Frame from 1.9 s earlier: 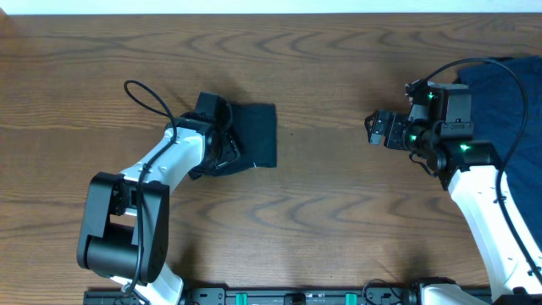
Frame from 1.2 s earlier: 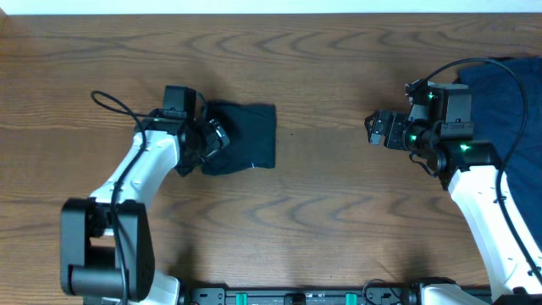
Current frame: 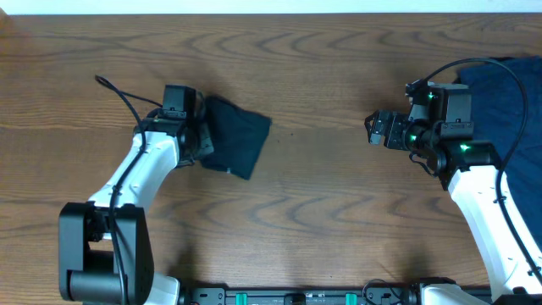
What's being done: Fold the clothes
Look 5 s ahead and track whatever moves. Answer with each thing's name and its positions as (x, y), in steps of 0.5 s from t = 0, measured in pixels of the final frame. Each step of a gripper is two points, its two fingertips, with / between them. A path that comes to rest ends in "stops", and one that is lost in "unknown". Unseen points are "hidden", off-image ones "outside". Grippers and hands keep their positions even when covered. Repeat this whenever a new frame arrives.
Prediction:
folded dark cloth: (229, 136) (183, 115) (170, 111) (157, 107) (148, 105) (140, 104) (133, 103) (127, 106) stops
robot's left gripper: (194, 147)/(195, 147) (153, 110)/(155, 110) (129, 103)/(131, 103) (94, 90)/(130, 78) (185, 92)/(185, 92) (193, 114)/(194, 114) (169, 125)/(170, 124) (154, 132)/(155, 132) (145, 107)/(146, 107) (128, 103)/(167, 87) (128, 103)/(167, 87)

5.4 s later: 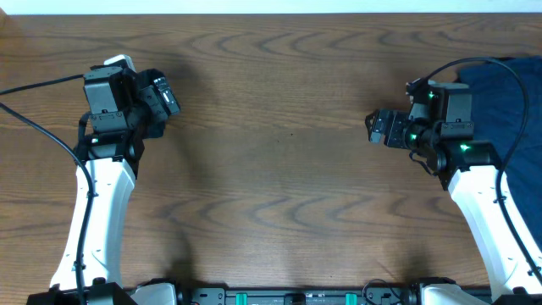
robot's left gripper: (128, 103)/(167, 87) (128, 103)/(167, 87) (129, 103)/(167, 87) (129, 103)/(168, 87) (129, 103)/(168, 87) (129, 103)/(168, 87) (129, 103)/(168, 87) (129, 103)/(168, 87) (129, 103)/(168, 87) (126, 111)/(166, 95) (94, 127)/(146, 113)
robot's right gripper: (368, 117)/(406, 124) (383, 83)/(432, 77) (423, 164)/(491, 145) (393, 169)/(447, 155) (382, 169)/(431, 157) (378, 174)/(425, 164) stops

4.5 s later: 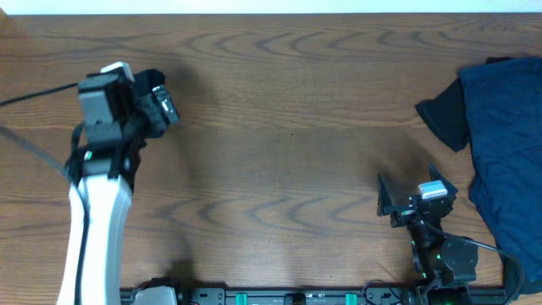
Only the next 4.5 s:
robot's left gripper: (126, 111)/(166, 95) (94, 127)/(146, 113) (131, 187)/(177, 178) (147, 181)/(188, 174) (145, 168)/(186, 163) (151, 171)/(194, 169) (153, 170)/(198, 171) stops

